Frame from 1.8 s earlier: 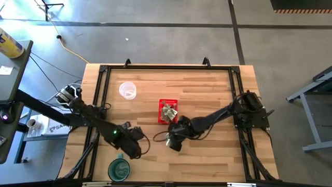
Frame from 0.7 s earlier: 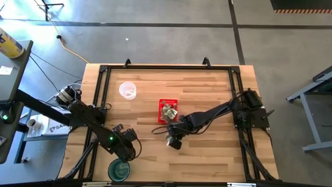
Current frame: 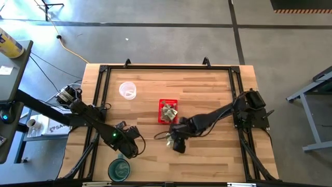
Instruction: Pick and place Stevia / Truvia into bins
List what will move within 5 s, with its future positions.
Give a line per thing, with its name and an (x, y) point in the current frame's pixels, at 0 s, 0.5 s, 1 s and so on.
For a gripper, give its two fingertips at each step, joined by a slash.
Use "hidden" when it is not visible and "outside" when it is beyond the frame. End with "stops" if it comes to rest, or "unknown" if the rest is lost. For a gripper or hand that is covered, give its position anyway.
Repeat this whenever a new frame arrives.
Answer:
robot's left gripper: (132, 136)/(134, 141) (132, 136)/(134, 141) (132, 136)/(134, 141) (145, 139)/(146, 145) (162, 130)/(166, 139) (168, 130)/(170, 136) (160, 134)/(160, 136) (147, 131)/(152, 138) (152, 132)/(158, 136) (150, 132)/(150, 133) (170, 114)/(171, 116)
robot's right gripper: (174, 142)/(176, 135) (171, 142)/(173, 135) (170, 136)/(171, 135) (166, 113)/(168, 110) (187, 126)/(193, 117) (191, 130)/(198, 122) (193, 129)/(200, 121) (193, 129)/(201, 120) (193, 127)/(200, 119) (194, 127)/(201, 119) (198, 140)/(204, 130)

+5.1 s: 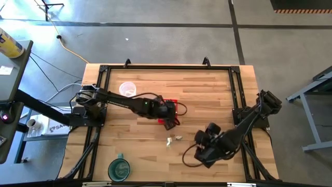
green and white sweetener packet: (169, 142) (169, 142) (169, 142) (169, 142) (169, 142) (169, 142) hidden hidden hidden hidden (169, 112)
green and white sweetener packet: (178, 138) hidden hidden hidden hidden (169, 112) stops
robot's left gripper: (171, 110)/(173, 115) (144, 121)/(147, 131) (122, 136)/(127, 143) (120, 135)/(125, 142) (140, 141)/(143, 148) (166, 144)/(164, 153) (169, 137)/(174, 142) (164, 139)/(169, 145) (159, 138)/(159, 139) (165, 113)/(165, 114) (149, 111)/(152, 122)
robot's right gripper: (196, 144)/(202, 134) (184, 148)/(185, 137) (181, 144)/(180, 135) (180, 139)/(180, 139) (170, 115)/(172, 111) (191, 132)/(196, 117) (202, 138)/(213, 127) (206, 136)/(216, 126) (206, 135)/(215, 125) (209, 139)/(218, 128) (201, 141)/(208, 127)

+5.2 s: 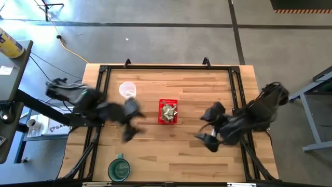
robot's left gripper: (147, 114)/(149, 128) (148, 116)/(141, 130) (129, 101)/(128, 113) (133, 105)/(132, 116) (130, 93)/(133, 102) stops
robot's right gripper: (195, 138)/(200, 122) (194, 145)/(186, 131) (217, 128)/(211, 115) (214, 125)/(209, 113) (212, 123)/(208, 111) stops

